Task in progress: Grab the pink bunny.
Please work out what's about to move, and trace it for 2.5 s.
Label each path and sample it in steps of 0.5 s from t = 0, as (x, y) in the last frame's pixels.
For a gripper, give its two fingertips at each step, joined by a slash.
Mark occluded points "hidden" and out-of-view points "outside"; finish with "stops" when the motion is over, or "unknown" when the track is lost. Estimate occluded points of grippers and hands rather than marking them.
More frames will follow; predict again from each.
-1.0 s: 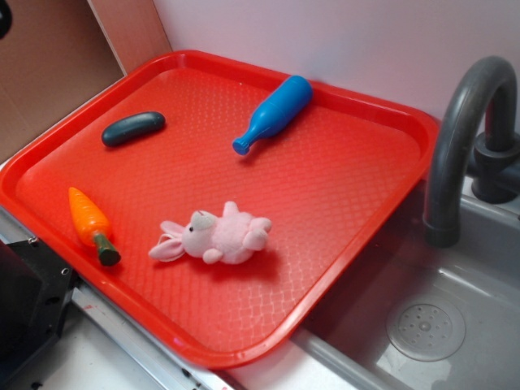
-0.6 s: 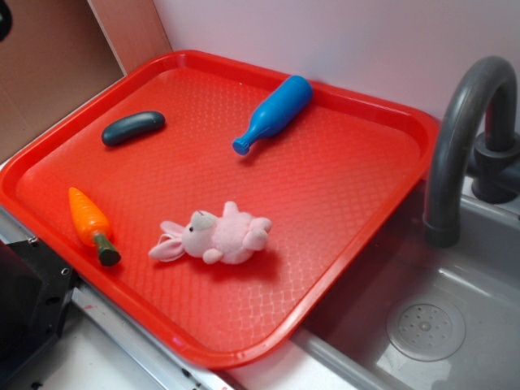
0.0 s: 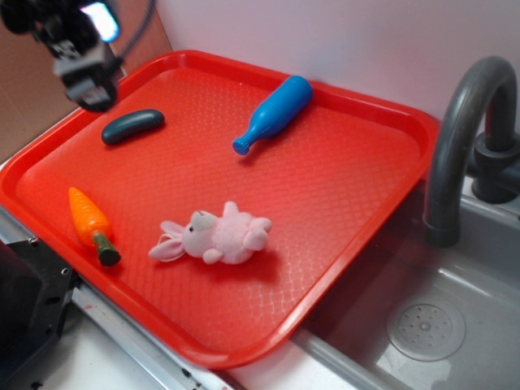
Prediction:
pink plush bunny: (214, 236) (214, 236) (214, 236) (210, 228) (193, 202) (138, 59)
robot's right gripper: (114, 35)/(114, 82) (203, 133)/(181, 190) (219, 203)/(198, 258) (231, 216)/(213, 268) (202, 181)/(195, 214) (109, 32)/(124, 47)

